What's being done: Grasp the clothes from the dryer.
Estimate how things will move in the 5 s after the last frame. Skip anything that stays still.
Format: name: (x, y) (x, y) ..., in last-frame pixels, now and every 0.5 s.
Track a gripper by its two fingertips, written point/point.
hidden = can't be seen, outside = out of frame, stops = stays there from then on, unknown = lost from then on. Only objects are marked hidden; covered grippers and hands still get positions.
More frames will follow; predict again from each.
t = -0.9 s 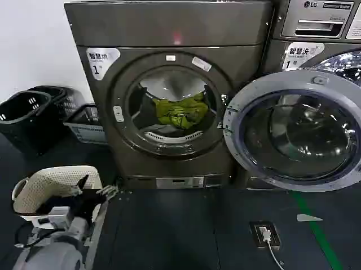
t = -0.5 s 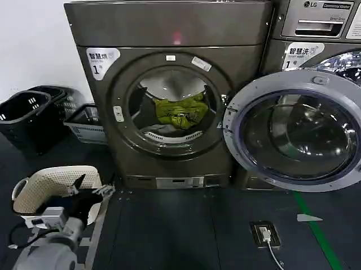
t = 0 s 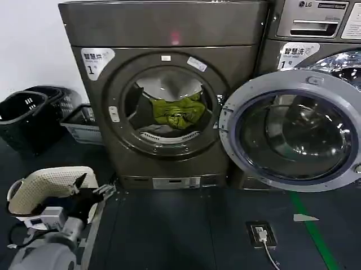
gray garment: (159, 132) (150, 132) (137, 133) (136, 134) (134, 137) (133, 142) (132, 148) (131, 154) (131, 160) (130, 164) (130, 164)
left gripper: (86, 173)/(115, 173) (87, 173)/(117, 173) (88, 173)/(117, 173) (89, 172)/(118, 172) (89, 172)/(119, 172) (90, 172)/(119, 172) (90, 172)/(119, 172) (90, 172)/(119, 172) (91, 171)/(120, 171) (95, 166)/(123, 167) (104, 151)/(131, 152)

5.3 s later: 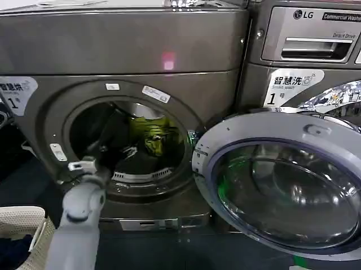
gray garment: (130, 164) (130, 164) (130, 164) (130, 164) (130, 164) (130, 164) (132, 164) (135, 164) (138, 163) (153, 157) (152, 146)
left gripper: (112, 139)/(137, 140) (125, 125)/(147, 127) (132, 116)/(152, 119) (138, 117)/(156, 122) (147, 129)/(159, 142) (151, 144)/(151, 162) (151, 152)/(145, 169) (152, 157)/(145, 168) (151, 158)/(147, 164) (157, 151)/(155, 155) (150, 138)/(150, 141)

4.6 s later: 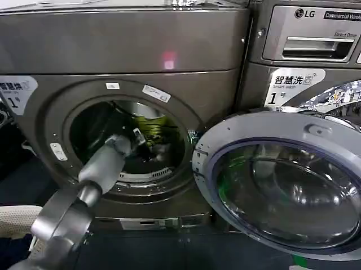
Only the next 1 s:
gray garment: (156, 156) (151, 144) (146, 131)
left gripper: (158, 150)/(156, 154) (148, 135)/(149, 138) (138, 121)/(141, 123)

